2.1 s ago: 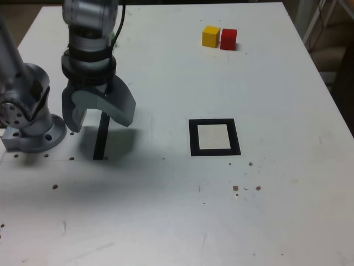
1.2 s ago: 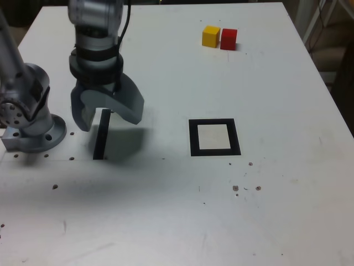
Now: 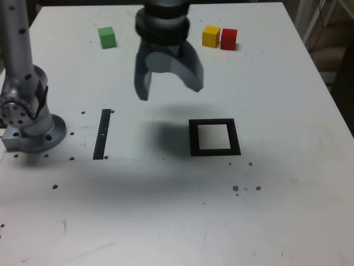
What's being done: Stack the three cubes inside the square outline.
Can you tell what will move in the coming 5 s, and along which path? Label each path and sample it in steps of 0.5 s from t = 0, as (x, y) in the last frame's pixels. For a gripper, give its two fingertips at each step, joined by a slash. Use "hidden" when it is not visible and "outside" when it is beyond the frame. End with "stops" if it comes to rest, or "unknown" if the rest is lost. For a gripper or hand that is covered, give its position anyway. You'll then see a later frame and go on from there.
gripper: (196, 102)/(148, 94) (228, 87)/(182, 82) (244, 71)/(201, 68) (260, 54)/(221, 53) (263, 41)/(227, 44) (266, 33)/(233, 42) (260, 32)/(234, 45) (253, 32)/(234, 48) (245, 33)/(229, 49) (241, 43)/(228, 55) (235, 49)/(229, 54)

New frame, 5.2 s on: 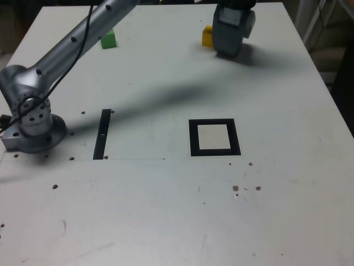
red cube: hidden hidden (226, 47) hidden (221, 44) (217, 57) (214, 78) (213, 100) (214, 117) (215, 125) (214, 129)
gripper: (235, 49)/(229, 54) (236, 49)/(231, 55) (238, 52)/(231, 57) (239, 48)/(230, 53) (232, 54)/(218, 55) (225, 70)/(210, 71) (222, 93)/(205, 93) (223, 117)/(205, 117) (224, 136)/(206, 135) (228, 142)/(209, 142) (252, 142)/(202, 141)

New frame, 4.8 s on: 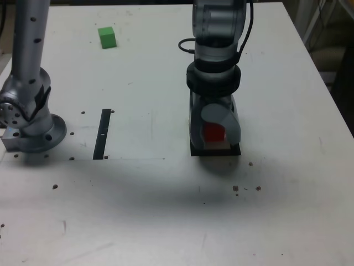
gripper: (250, 142)/(204, 142) (247, 137)/(198, 137) (232, 102)/(186, 104) (234, 65)/(192, 69) (234, 48)/(195, 48) (231, 38)/(194, 33) (224, 40)/(190, 29) (226, 48)/(198, 38) (218, 47)/(205, 43) (218, 48)/(206, 45) (220, 45)/(207, 41)

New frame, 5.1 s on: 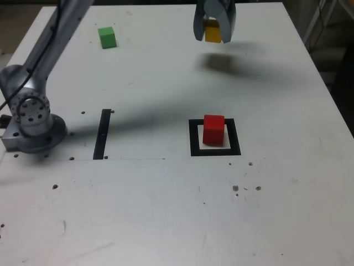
yellow cube: (213, 31) (212, 40) (211, 60) (210, 91) (212, 108) (215, 115) stops
gripper: (221, 44)/(208, 40) (223, 49)/(207, 46) (220, 68)/(202, 65) (217, 108)/(198, 105) (224, 126)/(205, 123) (248, 132)/(202, 124) (247, 132)/(198, 124) (237, 95)/(188, 93) (197, 69)/(152, 69) (166, 55)/(125, 55) (143, 40)/(104, 39)

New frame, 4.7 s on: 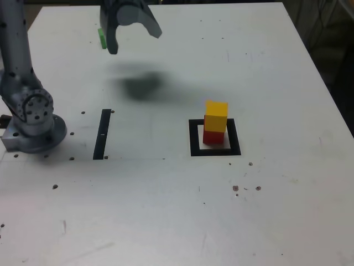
green cube: (107, 38) (107, 38) (107, 38) (107, 38) (107, 38) (106, 37) (105, 36) (124, 27) (142, 28) (159, 43) (183, 59)
gripper: (155, 50)/(115, 49) (138, 36)/(99, 34) (127, 32)/(91, 29) (124, 42)/(89, 38) (110, 46)/(94, 44) (107, 45)/(95, 43) (111, 42)/(98, 40) (130, 31)/(116, 30) (154, 32)/(139, 30) (168, 51)/(152, 49) (193, 68)/(176, 64)

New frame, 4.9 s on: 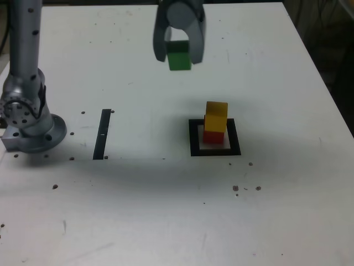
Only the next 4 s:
green cube: (179, 55) (198, 74) (205, 86) (212, 97) (215, 101) stops
gripper: (188, 64)/(171, 60) (207, 83)/(190, 78) (217, 100)/(200, 94) (234, 112)/(201, 101) (250, 115)/(200, 98) (239, 97)/(188, 81) (183, 88)/(132, 72) (142, 98)/(93, 82) (126, 120)/(78, 108)

